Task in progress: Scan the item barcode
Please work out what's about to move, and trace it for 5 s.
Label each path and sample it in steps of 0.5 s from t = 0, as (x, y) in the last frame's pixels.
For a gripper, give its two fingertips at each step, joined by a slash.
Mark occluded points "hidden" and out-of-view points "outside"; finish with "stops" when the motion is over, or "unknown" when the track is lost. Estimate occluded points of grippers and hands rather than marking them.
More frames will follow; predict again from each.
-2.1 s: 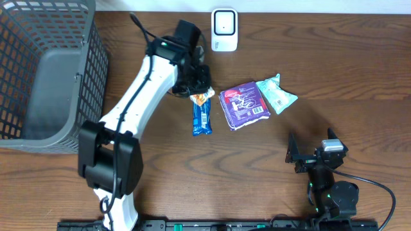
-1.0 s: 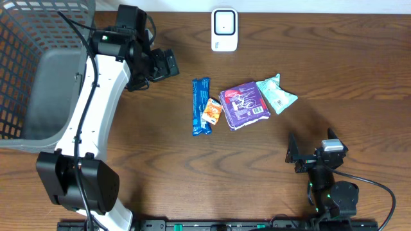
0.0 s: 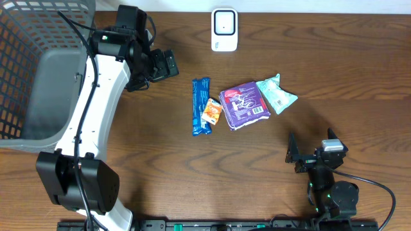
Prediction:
right gripper: (292, 133)/(330, 128) (295, 138)/(331, 124) (298, 143)/(333, 119) (294, 115)/(310, 93) (290, 86)/(287, 67) (282, 90)/(278, 77) (274, 96)/(272, 81) (283, 85)/(281, 70) (282, 84)/(281, 70) (288, 85)/(288, 71) (289, 95)/(289, 79)

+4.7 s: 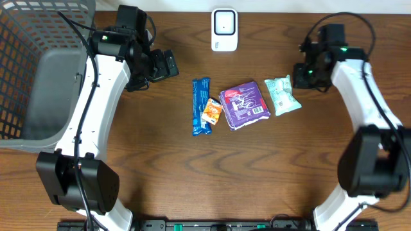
mint green packet: (283, 96) (283, 96) (283, 96) (283, 96) (283, 95) (284, 95) (300, 98) (319, 97) stops
right gripper: (295, 85)/(295, 68) (285, 102)/(285, 86) (284, 98)/(284, 81) (286, 91)/(285, 75) (284, 92)/(282, 82) (284, 90)/(283, 85) (299, 92)/(298, 84) (302, 94)/(300, 82) (296, 101)/(295, 89) (300, 101)/(299, 88) (300, 100)/(299, 88)

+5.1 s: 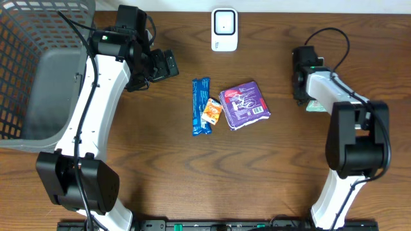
mint green packet: (319, 95) (289, 78) (286, 79) (289, 85) (293, 90) (293, 90) (293, 90) (293, 88) (285, 74) (269, 81) (275, 85)
right gripper: (300, 100)/(299, 87) (285, 79)/(284, 73) (287, 79)/(286, 74) (293, 85)/(292, 79) (299, 90)/(299, 83) (287, 89)/(287, 72) (272, 90)/(271, 74) (275, 95)/(274, 82) (280, 77)/(279, 71) (269, 81)/(269, 78) (286, 79)/(285, 74)

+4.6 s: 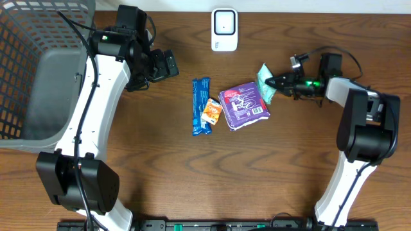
mint green packet: (266, 83) (277, 85) (288, 87) (286, 87) (313, 94) (320, 94) stops
purple and red pack: (245, 105) (245, 105) (245, 105) (245, 105) (245, 105) (245, 105) (245, 105) (246, 104) (253, 101) (261, 98) (266, 96)
right gripper: (266, 83)/(266, 80) (291, 78)/(290, 73) (315, 73)/(313, 65) (282, 88)/(283, 77) (308, 91)/(309, 82) (298, 87)/(299, 73) (250, 98)/(244, 88) (248, 99)/(242, 92) (262, 93)/(262, 88) (290, 87)/(292, 73) (314, 87)/(320, 67)

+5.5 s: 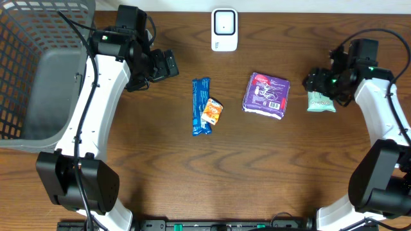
mint green packet: (320, 94) (320, 94) (319, 93) (318, 93) (299, 48) (257, 10) (223, 20) (213, 23) (250, 25) (330, 39) (385, 77)
right gripper: (306, 89)/(304, 80) (316, 88)/(321, 70) (313, 93)/(317, 76) (311, 97)/(313, 83) (292, 65)/(295, 51) (257, 22)/(259, 11) (221, 32)/(222, 21) (209, 38)/(209, 24) (245, 36)/(245, 24) (325, 39)/(323, 30) (381, 63)/(379, 57)

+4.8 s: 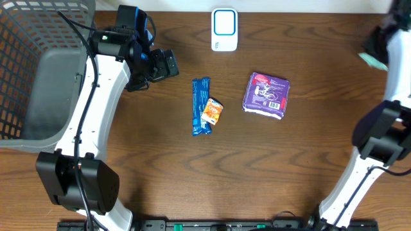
mint green packet: (374, 60) (401, 103) (403, 121) hidden hidden (403, 121) stops
purple and red pack: (266, 96) (266, 96) (266, 96) (266, 96) (266, 96) (267, 93) (272, 89) (281, 82) (290, 76) (278, 82) (266, 87)
right gripper: (367, 51)/(365, 45) (402, 80)/(399, 74) (392, 87)/(371, 65) (344, 85)/(330, 69) (296, 83)/(288, 72) (286, 84)/(283, 79) (282, 81)/(281, 77) (282, 74)/(282, 69) (283, 67)/(283, 60) (271, 71)/(268, 61) (259, 76)/(253, 62)

